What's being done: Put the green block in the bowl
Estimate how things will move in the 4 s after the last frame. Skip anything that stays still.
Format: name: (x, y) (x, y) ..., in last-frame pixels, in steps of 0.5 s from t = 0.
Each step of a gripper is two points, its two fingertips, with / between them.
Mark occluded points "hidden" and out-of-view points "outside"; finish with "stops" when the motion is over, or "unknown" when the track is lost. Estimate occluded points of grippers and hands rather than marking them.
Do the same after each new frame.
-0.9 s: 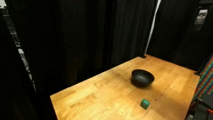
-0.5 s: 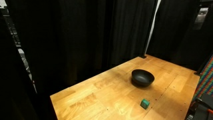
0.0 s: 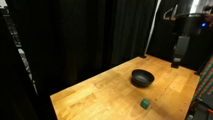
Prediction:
green block: (145, 104) (145, 104) (145, 104) (145, 104) (145, 104) (143, 94) (143, 86) (144, 82) (145, 79)
gripper: (176, 61)/(175, 66) (160, 85)/(158, 94) (156, 100)/(152, 110) (148, 101)/(143, 111) (145, 102)/(142, 109) (144, 100)/(142, 103) (142, 75)/(140, 78) (145, 68)/(143, 70) (146, 65)/(140, 70)

